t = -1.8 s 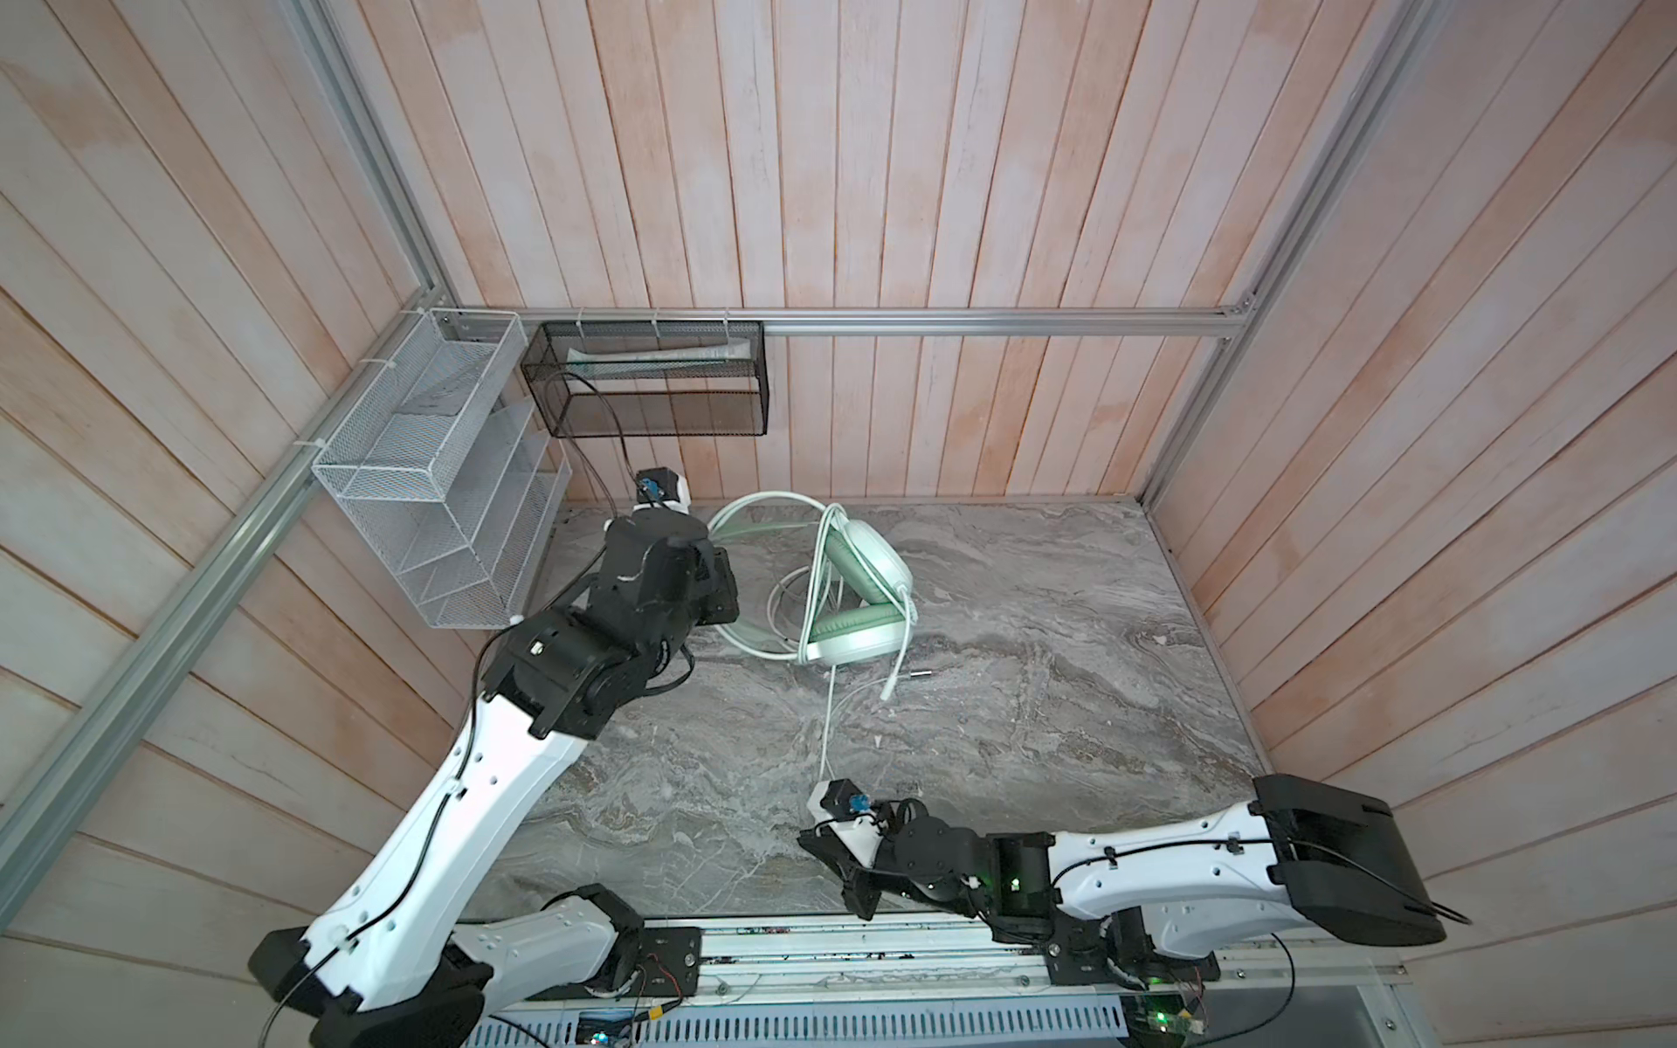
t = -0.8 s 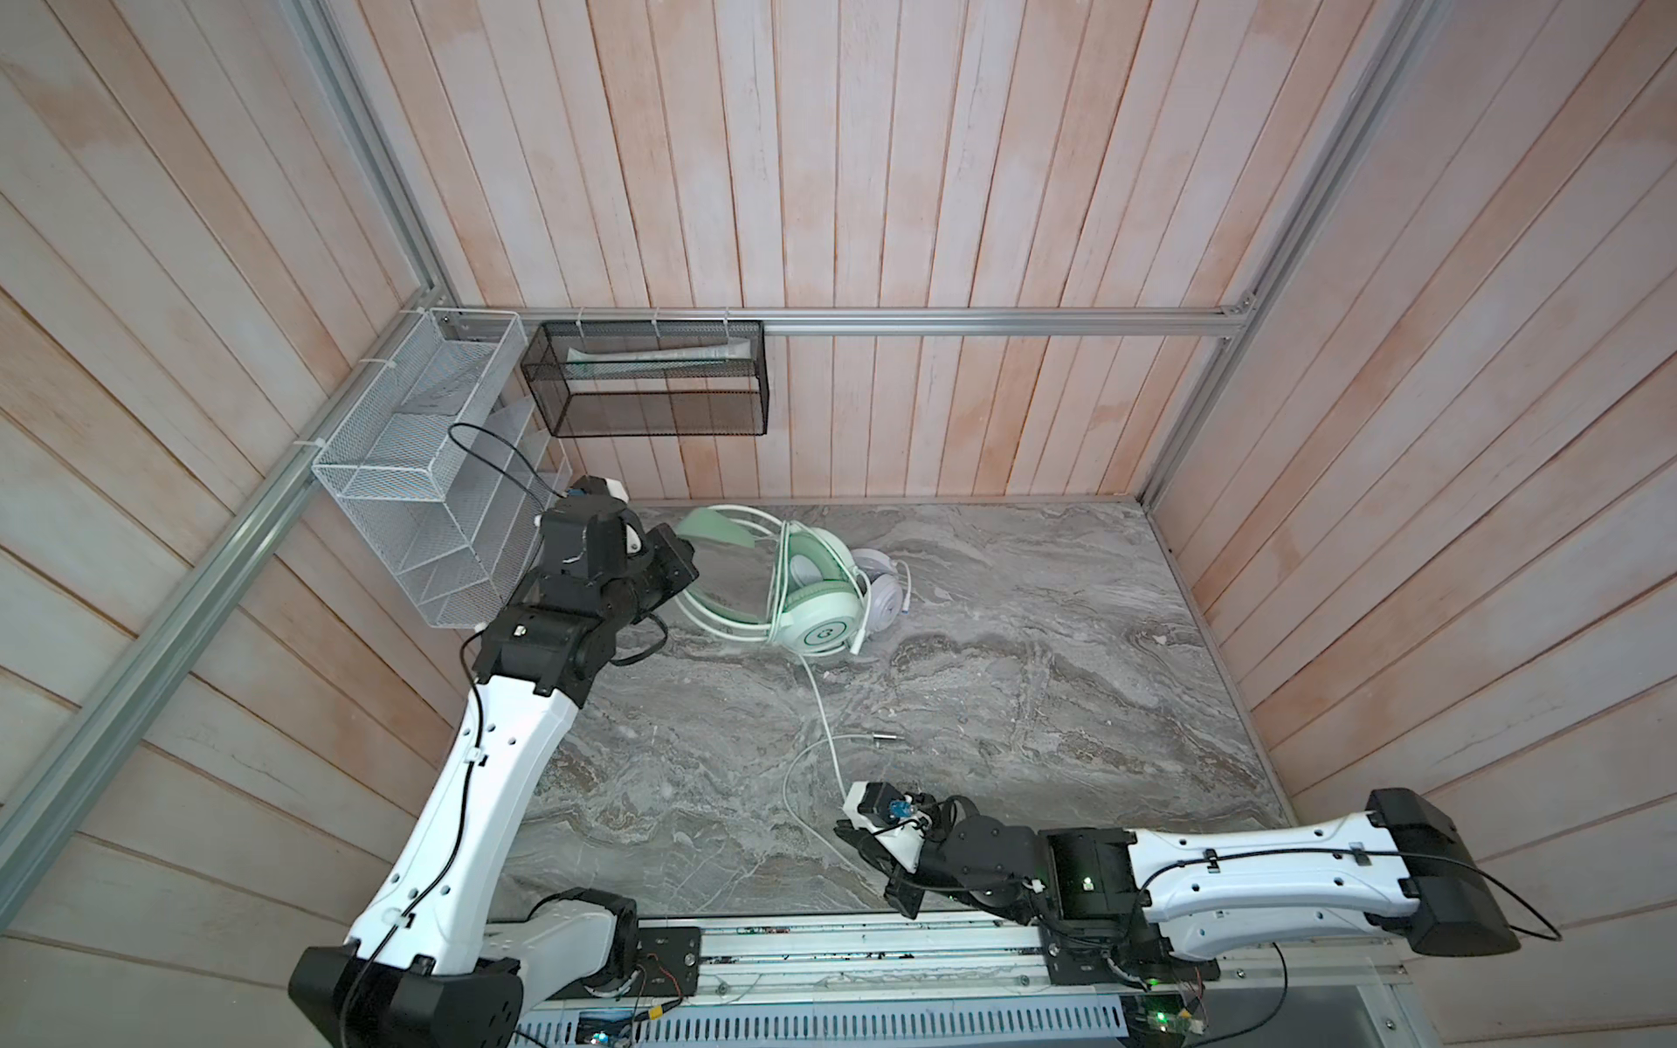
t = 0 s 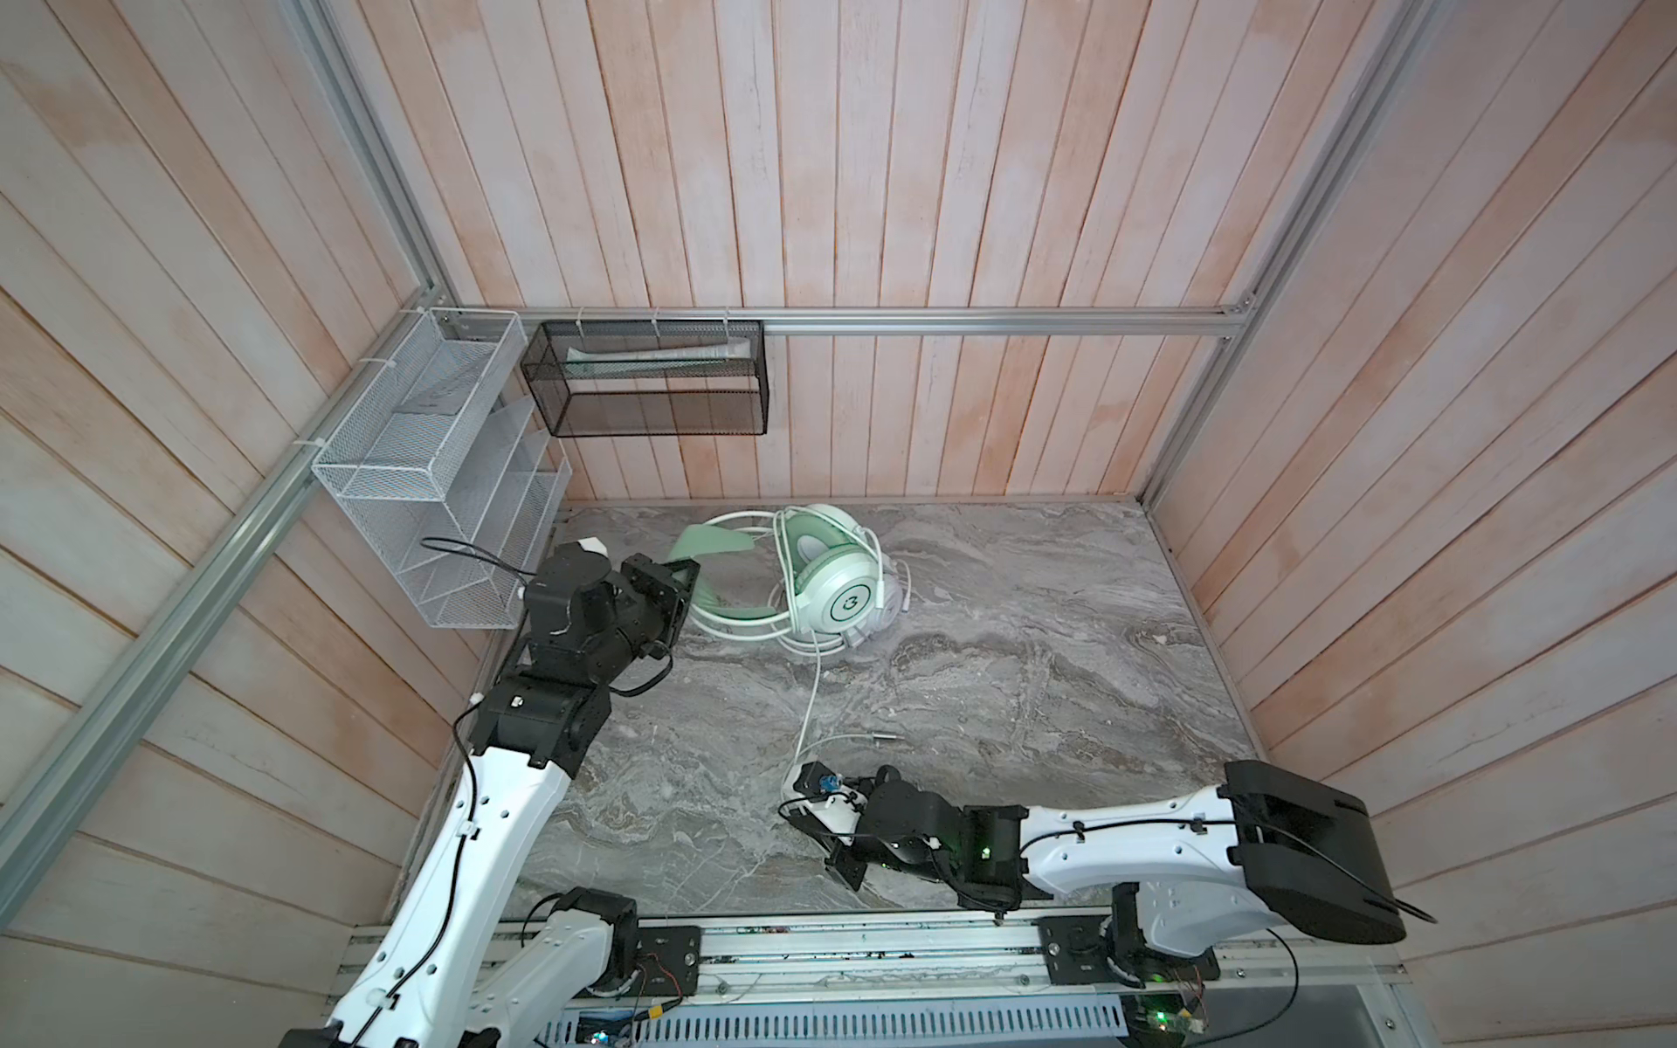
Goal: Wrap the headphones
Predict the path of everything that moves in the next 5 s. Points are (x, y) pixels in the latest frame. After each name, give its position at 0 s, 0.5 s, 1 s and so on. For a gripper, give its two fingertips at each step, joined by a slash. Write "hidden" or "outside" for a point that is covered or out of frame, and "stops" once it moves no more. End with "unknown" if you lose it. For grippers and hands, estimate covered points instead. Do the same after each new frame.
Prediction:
green headphones with cable: (791, 576) (778, 608) (778, 657) (787, 676) (796, 680) (806, 683) (812, 691) (815, 694) (808, 716) stops
left gripper: (687, 561)/(697, 566) (678, 572)/(688, 577) (695, 602)/(706, 607) (717, 624)/(727, 630) (723, 635)/(734, 641) (723, 642)/(734, 647) (728, 647)/(739, 652) (728, 650)/(739, 657) stops
right gripper: (778, 810)/(783, 802) (749, 867)/(754, 859) (748, 859)/(754, 851) (794, 793)/(799, 785) (839, 744)/(844, 736) (863, 732)/(868, 724) (855, 716)/(860, 708) (840, 662)/(845, 654) (858, 597)/(863, 589) (875, 588)/(880, 580) (872, 609)/(877, 601)

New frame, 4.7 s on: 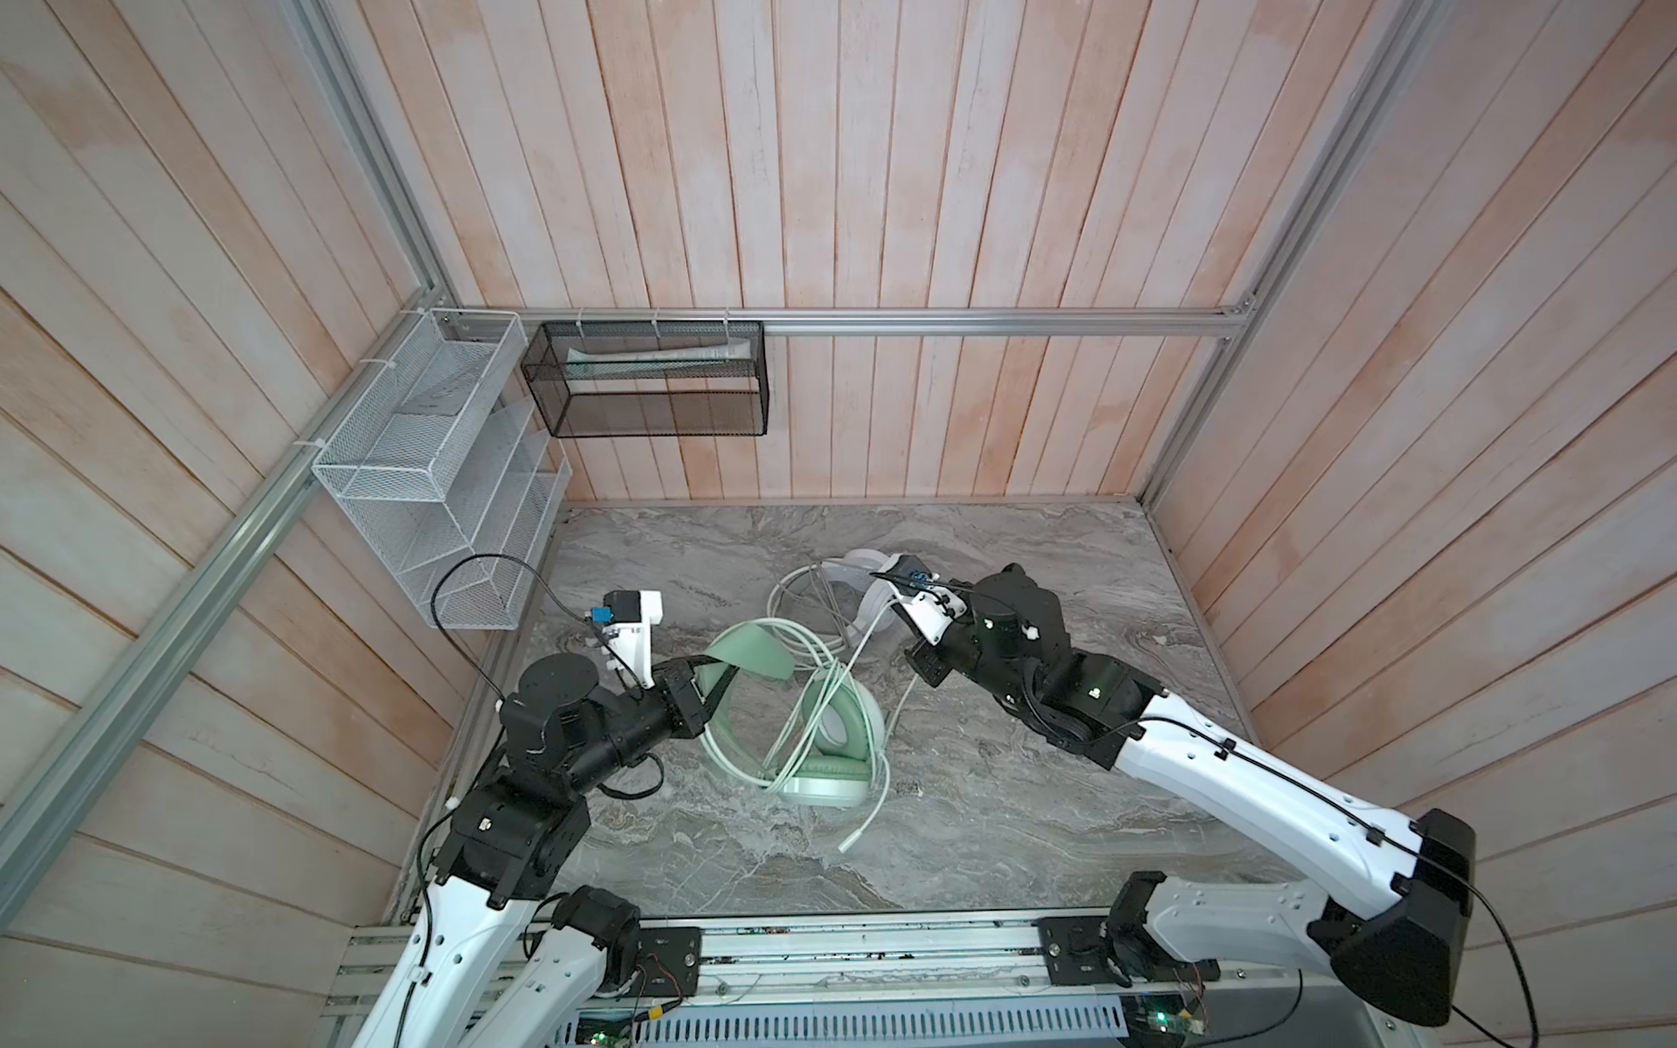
green headphones with cable: (802, 715) (800, 719) (810, 714) (821, 702) (825, 685) (825, 672) (825, 656) (823, 647) (821, 645) stops
left gripper: (726, 658)/(739, 668) (728, 658)/(741, 668) (725, 646)/(739, 656) (721, 629)/(737, 640) (722, 611)/(738, 622) (714, 598)/(730, 609) (710, 583)/(725, 594) (707, 576)/(723, 587) stops
right gripper: (880, 589)/(886, 582) (868, 618)/(873, 611) (869, 638)/(874, 630) (881, 661)/(886, 653) (910, 701)/(916, 689) (935, 713)/(950, 683) (941, 700)/(980, 673) (885, 775)/(906, 744) (873, 771)/(896, 742) (824, 761)/(845, 739) (766, 787)/(773, 778)

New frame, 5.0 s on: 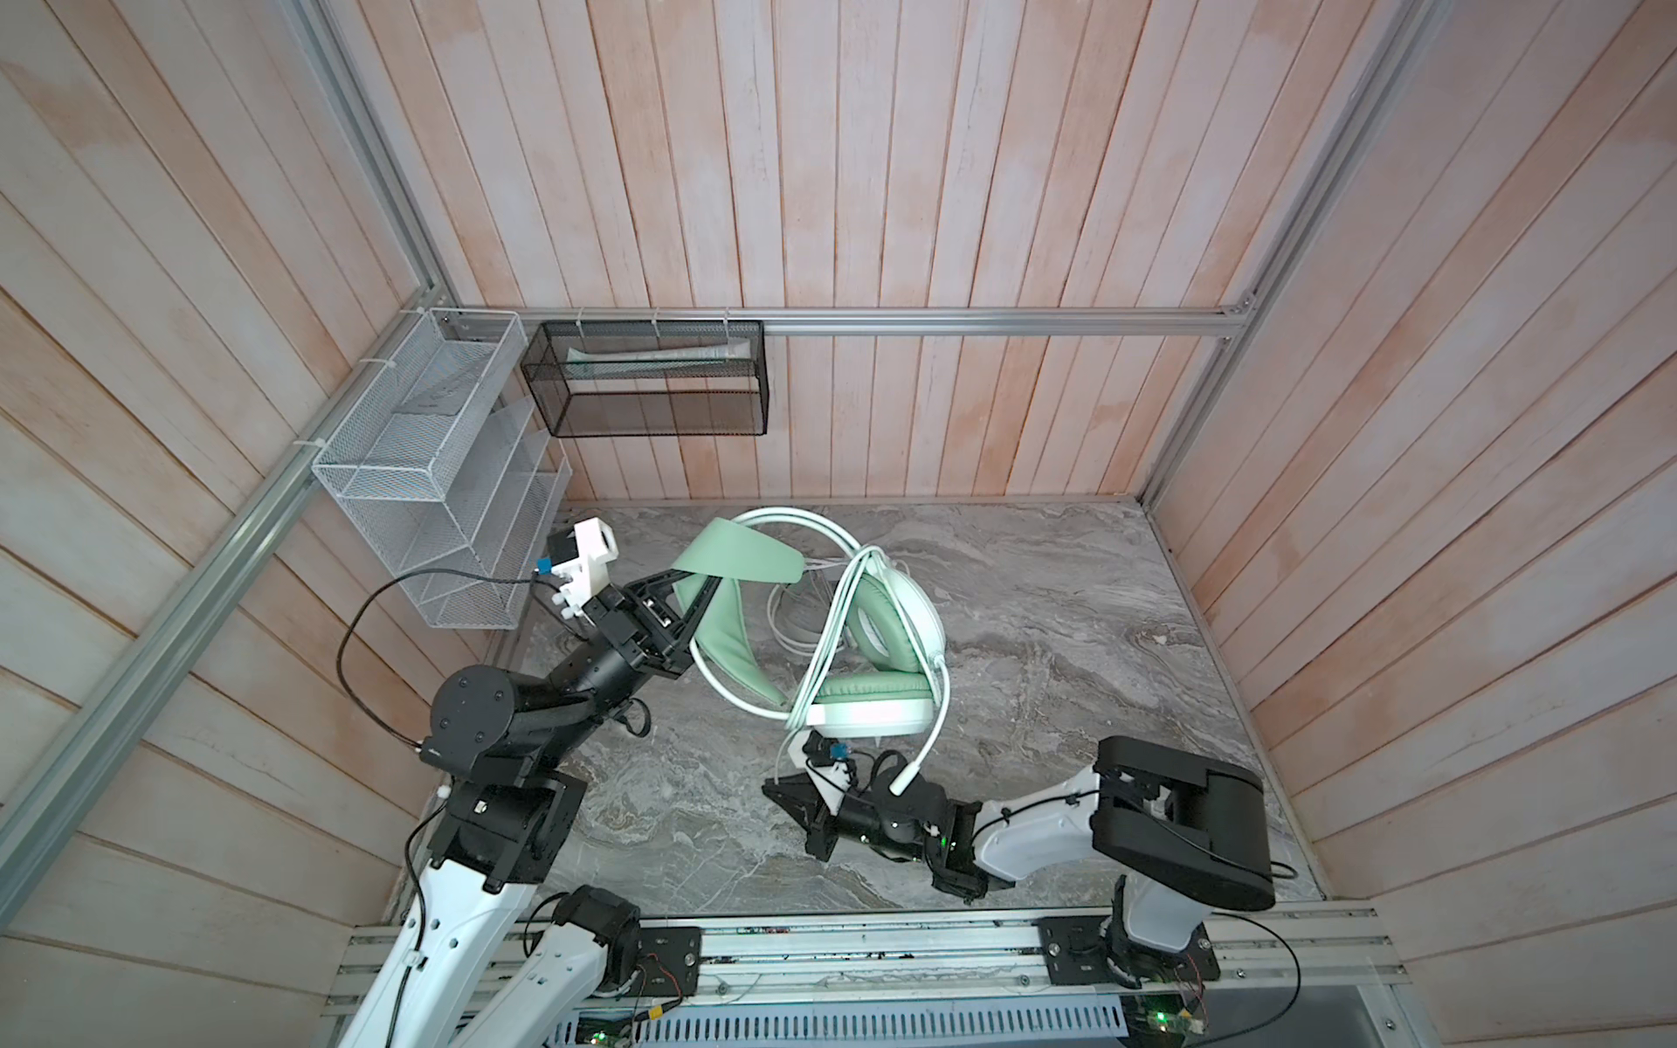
green headphones with cable: (820, 631) (810, 634) (797, 702) (792, 724) (815, 718) (813, 732) (815, 721) (819, 723) (817, 739) (812, 745) (806, 731)
left gripper: (702, 569)/(718, 579) (700, 587)/(715, 592) (719, 648)/(733, 655) (730, 660)/(743, 668) (743, 658)/(756, 666) (748, 658)/(764, 669) (738, 645)/(753, 655) (742, 651)/(758, 660) (751, 673)/(766, 681) (748, 682)/(762, 690) (740, 670)/(753, 678)
right gripper: (763, 789)/(768, 781) (708, 859)/(713, 851) (773, 827)/(778, 819) (834, 741)/(839, 733) (860, 665)/(865, 657) (877, 630)/(882, 622) (882, 652)/(895, 638) (939, 638)/(992, 612) (956, 638)/(1019, 619) (930, 666)/(983, 642) (912, 700)/(955, 666)

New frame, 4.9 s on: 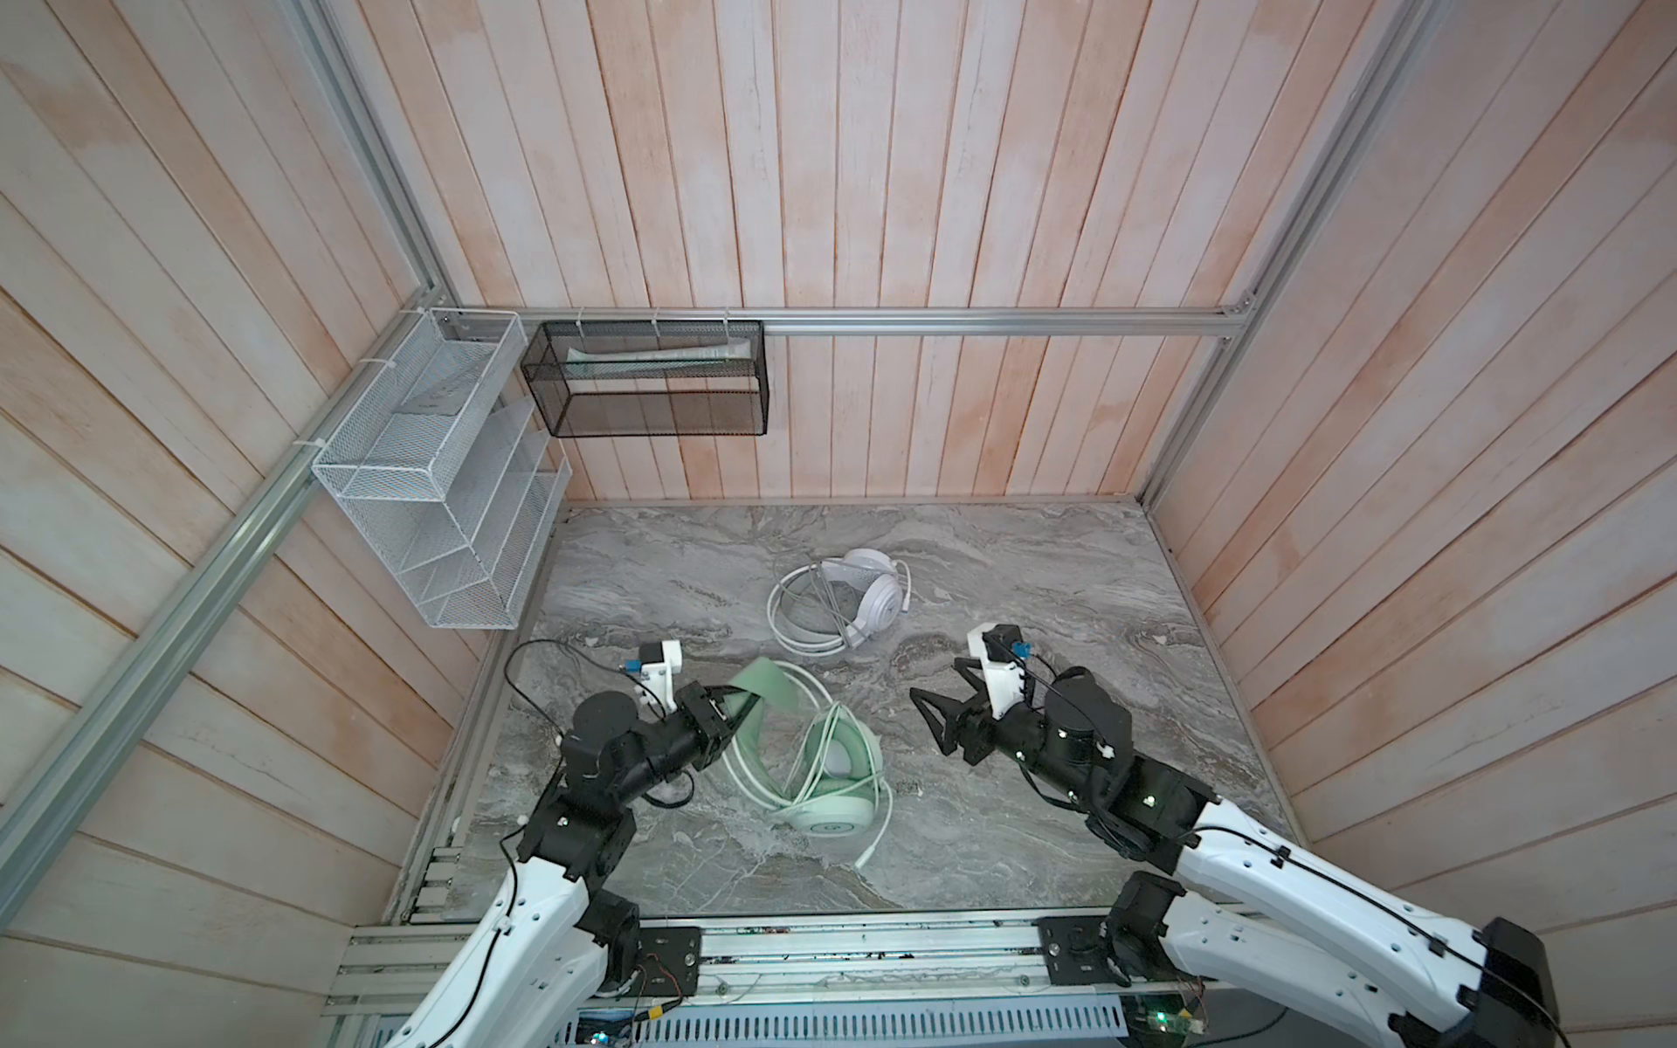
green headphones with cable: (807, 749) (800, 656) (802, 660) (802, 665) (812, 704) (815, 728) (815, 750) (814, 765) (813, 779) stops
left gripper: (747, 689)/(760, 697) (712, 593)/(728, 601) (715, 594)/(731, 602) (715, 600)/(731, 607) (734, 635)/(749, 644) (742, 657)/(758, 668) (747, 677)/(763, 687) (748, 694)/(763, 705) (749, 712)/(763, 722) (749, 726)/(762, 736) (744, 726)/(757, 734)
right gripper: (909, 689)/(954, 660) (924, 743)/(959, 687) (905, 727)/(937, 672) (914, 674)/(926, 661) (921, 620)/(931, 609) (877, 627)/(886, 618) (842, 656)/(848, 649) (848, 690)/(854, 682) (855, 723)/(860, 715) (859, 749)/(864, 741) (852, 744)/(857, 736)

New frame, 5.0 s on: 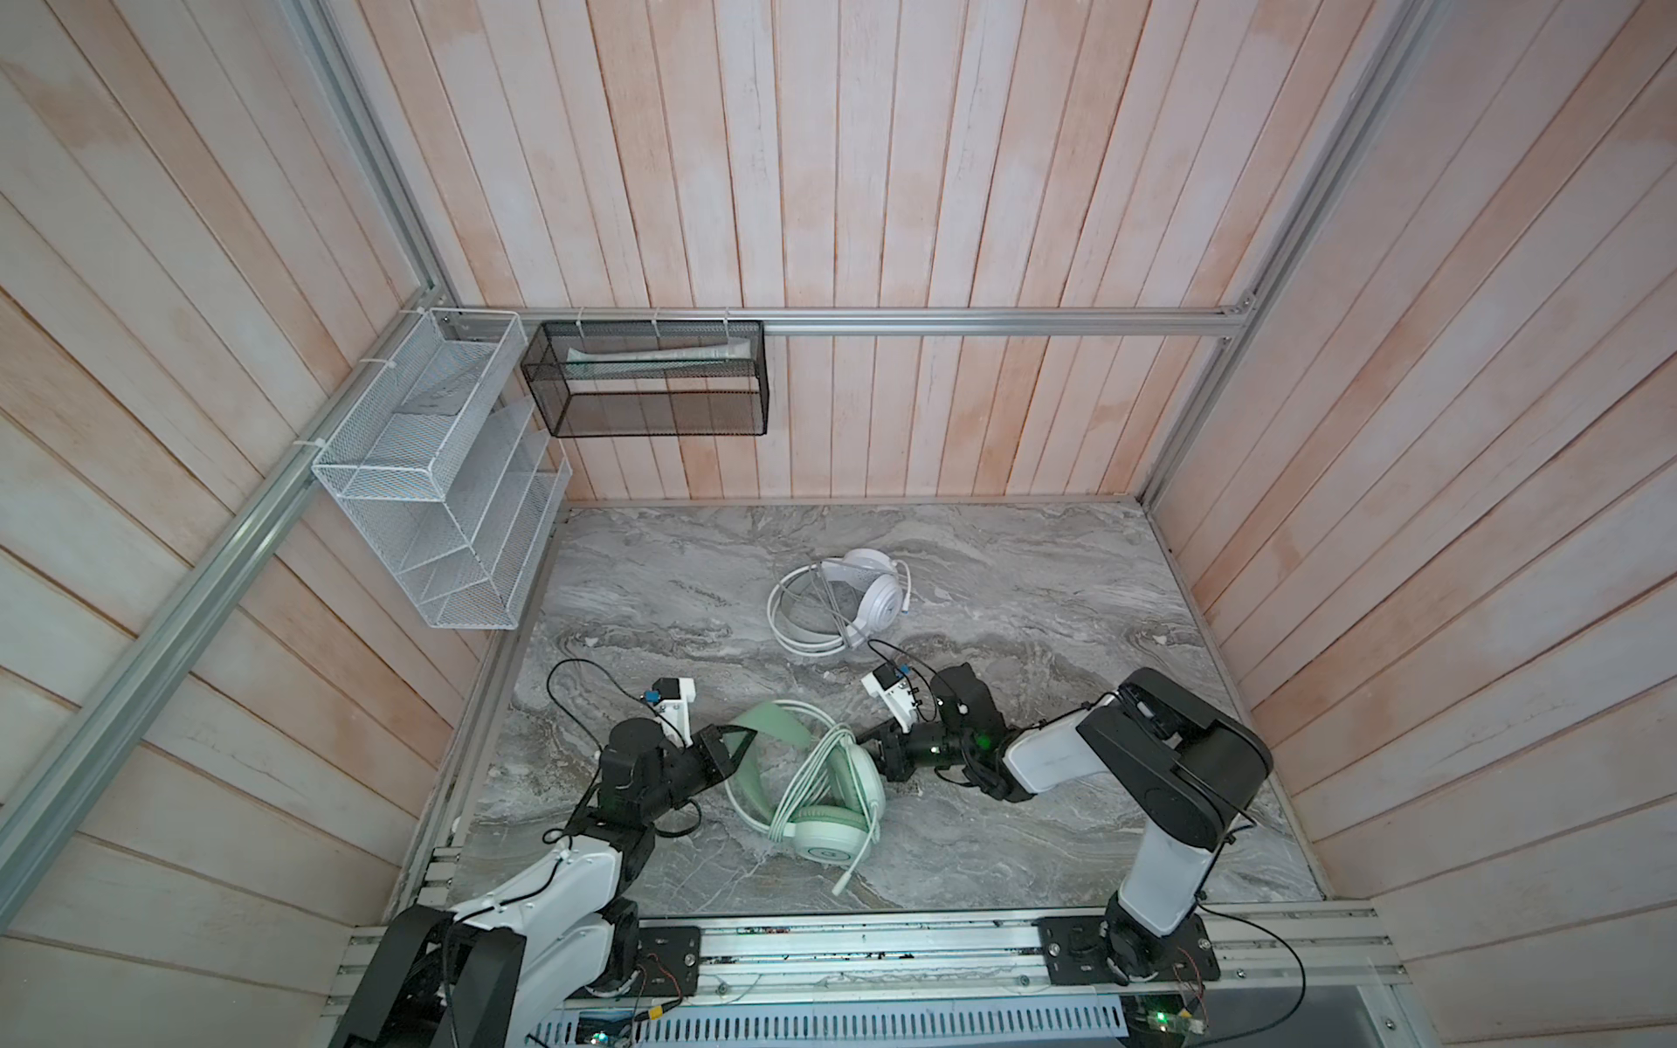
left gripper: (744, 726)/(757, 734) (728, 718)/(749, 721) (711, 710)/(742, 709) (694, 702)/(734, 697) (653, 673)/(700, 656) (611, 645)/(666, 616) (602, 645)/(666, 627) stops
right gripper: (852, 744)/(857, 736) (850, 748)/(856, 740) (848, 751)/(855, 743) (846, 755)/(854, 747) (929, 681)/(968, 676) (1011, 608)/(1082, 605) (1055, 611)/(1123, 623) (1090, 614)/(1156, 635) (1080, 624)/(1147, 640) (1069, 618)/(1139, 631) (1063, 617)/(1134, 627)

